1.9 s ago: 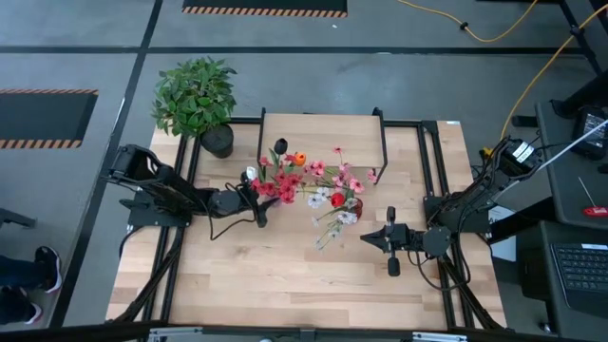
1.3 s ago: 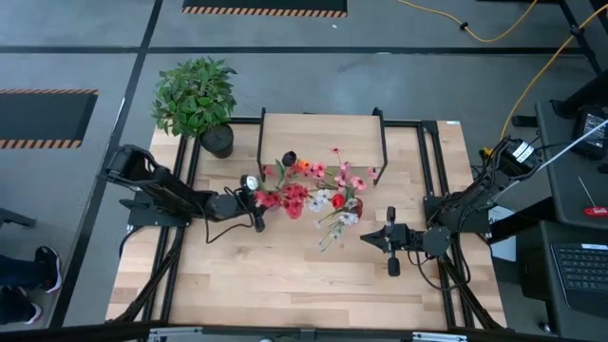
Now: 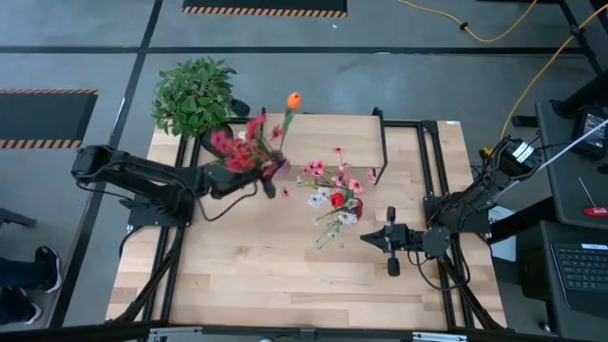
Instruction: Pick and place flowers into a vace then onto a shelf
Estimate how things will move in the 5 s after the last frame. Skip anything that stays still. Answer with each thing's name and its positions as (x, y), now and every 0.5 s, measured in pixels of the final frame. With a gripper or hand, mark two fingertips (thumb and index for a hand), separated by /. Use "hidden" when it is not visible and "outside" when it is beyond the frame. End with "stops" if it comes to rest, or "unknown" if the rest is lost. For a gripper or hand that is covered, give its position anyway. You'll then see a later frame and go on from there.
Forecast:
pink glass vase with tulips and red flowers: (257, 146) (266, 120) (271, 113) (270, 107) (269, 104) (283, 104) stops
robot's left gripper: (280, 155)/(284, 161) (284, 128)/(289, 133) (286, 124)/(291, 129) (284, 118)/(289, 123) (284, 119)/(288, 123) (284, 120)/(291, 127) (284, 120)/(291, 127) (285, 121)/(291, 129) (280, 121)/(287, 129) stops

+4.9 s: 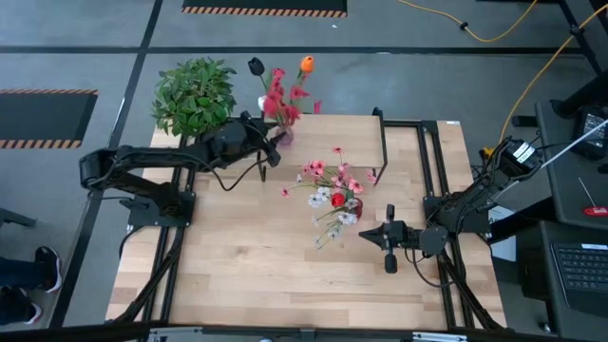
robot's left gripper: (280, 124)/(286, 133) (278, 126)/(284, 135) (272, 153)/(275, 162) (257, 202)/(257, 202) (250, 206)/(250, 207) (244, 200)/(244, 200) (244, 198)/(244, 198) (245, 192)/(245, 192) stops
robot's right gripper: (359, 235)/(359, 235) (359, 235)/(359, 235) (359, 236)/(359, 236) (363, 251)/(363, 251) (364, 245)/(364, 245) (369, 240)/(369, 240) (376, 232)/(376, 228) (373, 232)/(375, 214) (371, 224)/(376, 207) (364, 218)/(370, 202) (356, 214)/(362, 198)

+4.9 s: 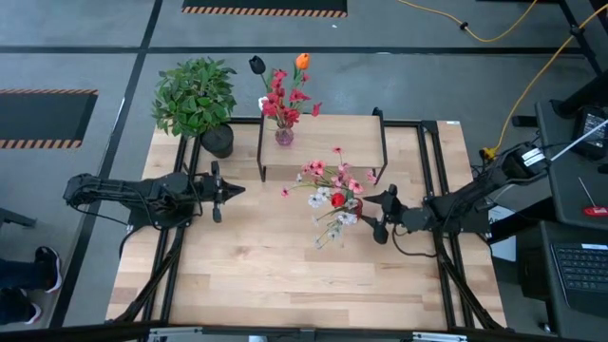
red vase with pink and white flowers: (337, 196) (337, 196) (337, 196) (336, 196) (335, 196) (357, 194) (395, 194) (391, 168) (388, 143) (371, 131) (354, 119)
robot's right gripper: (357, 215)/(363, 199) (353, 212)/(358, 196) (347, 212)/(353, 196) (347, 209)/(351, 198) (348, 209)/(350, 201) (356, 207)/(357, 198) (368, 189)/(370, 180) (371, 163)/(374, 155) (368, 148)/(372, 141) (360, 131)/(364, 124) (352, 127)/(357, 121)

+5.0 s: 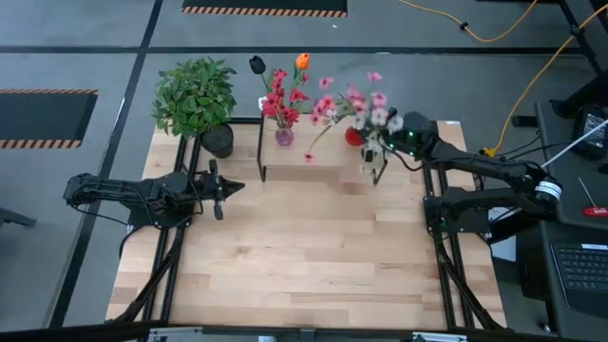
red vase with pink and white flowers: (354, 119) (354, 122) (353, 125) (352, 128) (354, 131) (354, 141) (353, 143) (353, 141) (353, 136) (353, 129) (353, 128)
robot's right gripper: (352, 127)/(357, 121) (352, 128)/(357, 122) (351, 132)/(357, 123) (355, 133)/(362, 123) (357, 135)/(363, 126) stops

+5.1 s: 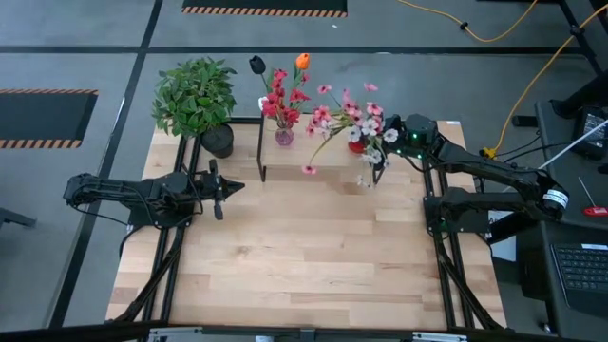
robot's left gripper: (245, 186)/(245, 186) (245, 186)/(245, 186) (245, 186)/(245, 186) (245, 186)/(245, 186) (245, 185)/(245, 185) (245, 185)/(245, 185) (244, 182)/(244, 182) (244, 184)/(244, 184) (244, 182)/(244, 182) (242, 174)/(242, 174) (242, 174)/(242, 174)
robot's right gripper: (357, 139)/(362, 130) (359, 139)/(365, 130) (361, 138)/(366, 129) (365, 140)/(370, 130) (374, 143)/(380, 133) (379, 154)/(379, 153) (379, 185)/(379, 185) (387, 199)/(387, 199) stops

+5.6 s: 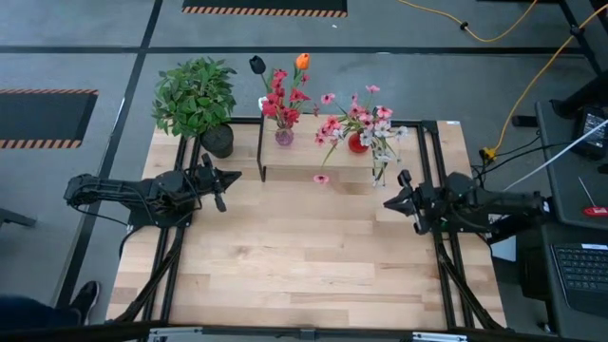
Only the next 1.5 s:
human hand: outside (108, 157)/(97, 170) (181, 76)/(174, 85) (291, 37)/(283, 45)

